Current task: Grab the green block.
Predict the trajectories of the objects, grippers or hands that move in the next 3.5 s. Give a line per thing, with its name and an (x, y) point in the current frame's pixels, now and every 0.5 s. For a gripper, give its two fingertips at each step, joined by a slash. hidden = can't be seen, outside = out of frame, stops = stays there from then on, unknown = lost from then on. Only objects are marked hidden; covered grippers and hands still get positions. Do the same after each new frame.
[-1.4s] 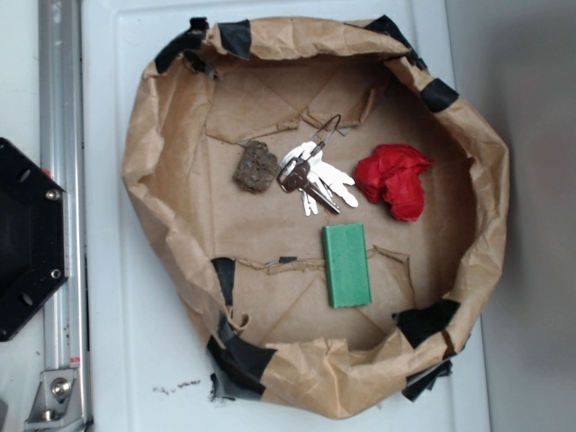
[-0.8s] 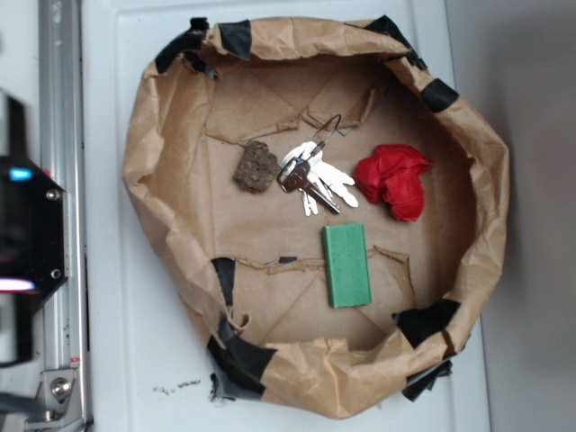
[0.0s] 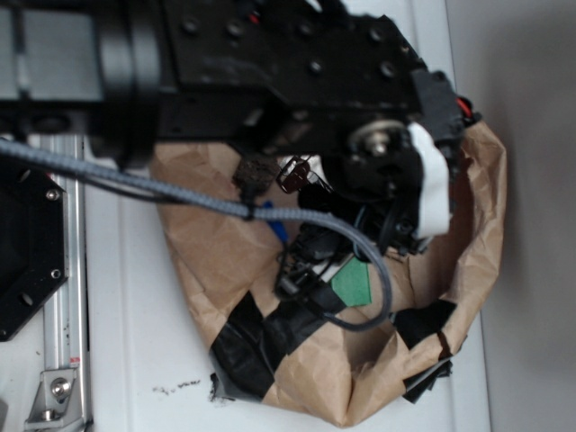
robot gripper: (356, 175)/(311, 225) (348, 190)/(303, 244) (367, 164)/(313, 224) (371, 178)/(320, 239) (354, 209)/(317, 279) (346, 212)/(325, 293) (317, 175)/(304, 252) (349, 142)/(343, 226)

